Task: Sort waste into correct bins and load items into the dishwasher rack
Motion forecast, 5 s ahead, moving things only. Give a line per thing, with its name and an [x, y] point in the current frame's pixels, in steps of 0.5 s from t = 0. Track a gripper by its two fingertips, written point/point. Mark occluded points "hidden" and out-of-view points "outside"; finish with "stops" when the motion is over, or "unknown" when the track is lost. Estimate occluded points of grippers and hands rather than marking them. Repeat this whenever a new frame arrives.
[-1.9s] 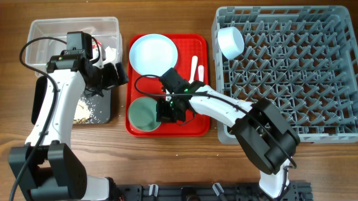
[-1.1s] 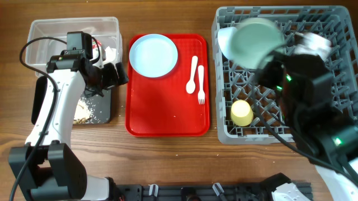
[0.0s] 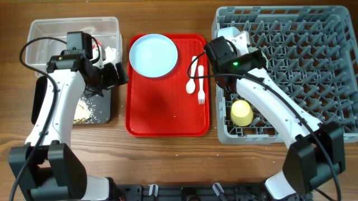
green bowl: [255, 60] [259, 55] [249, 64] [239, 76] [235, 78] stops
light blue plate: [153, 55] [153, 55] [153, 55] [153, 55] [153, 55] [153, 55] [153, 55] [154, 57] [156, 62] [158, 67] [211, 26]
robot's right gripper: [264, 60]/[264, 60] [267, 54]/[268, 54] [256, 59]/[257, 59] [236, 70]/[247, 61] [213, 54]/[229, 43] [161, 59]/[182, 41] [166, 57]/[188, 60] [170, 66]/[179, 69] [172, 72]/[177, 74] [179, 75]/[180, 75] [246, 4]/[246, 4]

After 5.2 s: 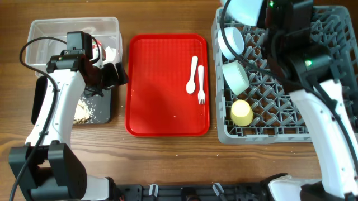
light blue plate: [244, 4] hidden hidden hidden [266, 34] stops
robot's right gripper: outside [301, 14]/[301, 14] [279, 29]/[286, 27] [250, 26]/[282, 20] [192, 26]/[215, 23] [185, 71]/[202, 73] [186, 73]/[198, 75] [190, 76]/[194, 77] [190, 74]/[191, 74] [254, 45]/[256, 45] [271, 82]/[272, 82]

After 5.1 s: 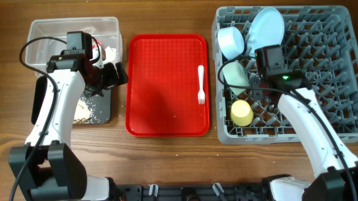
white plastic fork: [201, 85] [201, 85] [201, 85] [201, 85] [201, 85] [199, 85] [197, 85] [195, 76] [249, 65] [274, 74] [264, 85]
robot's right gripper: [269, 86]/[270, 86] [262, 87]/[271, 85] [224, 37]/[239, 32] [178, 71]/[192, 69] [189, 81]/[205, 79] [190, 86]/[204, 85] [195, 88]/[200, 88] [197, 82]/[198, 82] [255, 52]/[257, 52] [273, 80]/[274, 80] [260, 87]/[274, 87]

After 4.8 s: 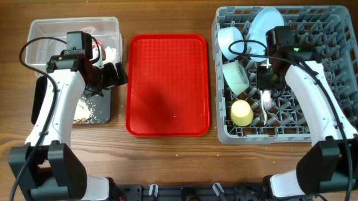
white plastic fork: [267, 87] [260, 81] stops
robot's left gripper: [102, 88]/[127, 79] [102, 88]/[127, 79] [102, 88]/[127, 79] [102, 88]/[127, 79] [102, 88]/[127, 79] [102, 88]/[127, 79] [102, 88]/[127, 79] [102, 88]/[127, 79] [88, 50]/[117, 44] [87, 80]/[118, 81] [90, 96]/[120, 97]
robot's right gripper: [264, 85]/[275, 85] [258, 86]/[273, 87] [264, 77]/[300, 77] [268, 61]/[305, 61] [256, 92]/[287, 91] [252, 103]/[281, 100] stops

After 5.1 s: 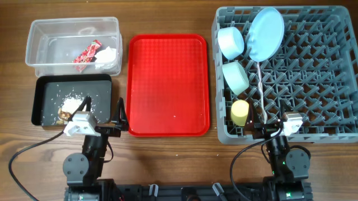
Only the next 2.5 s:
robot's left gripper: [90, 97]/[120, 98] [95, 103]/[124, 104] [97, 106]/[125, 107] stops

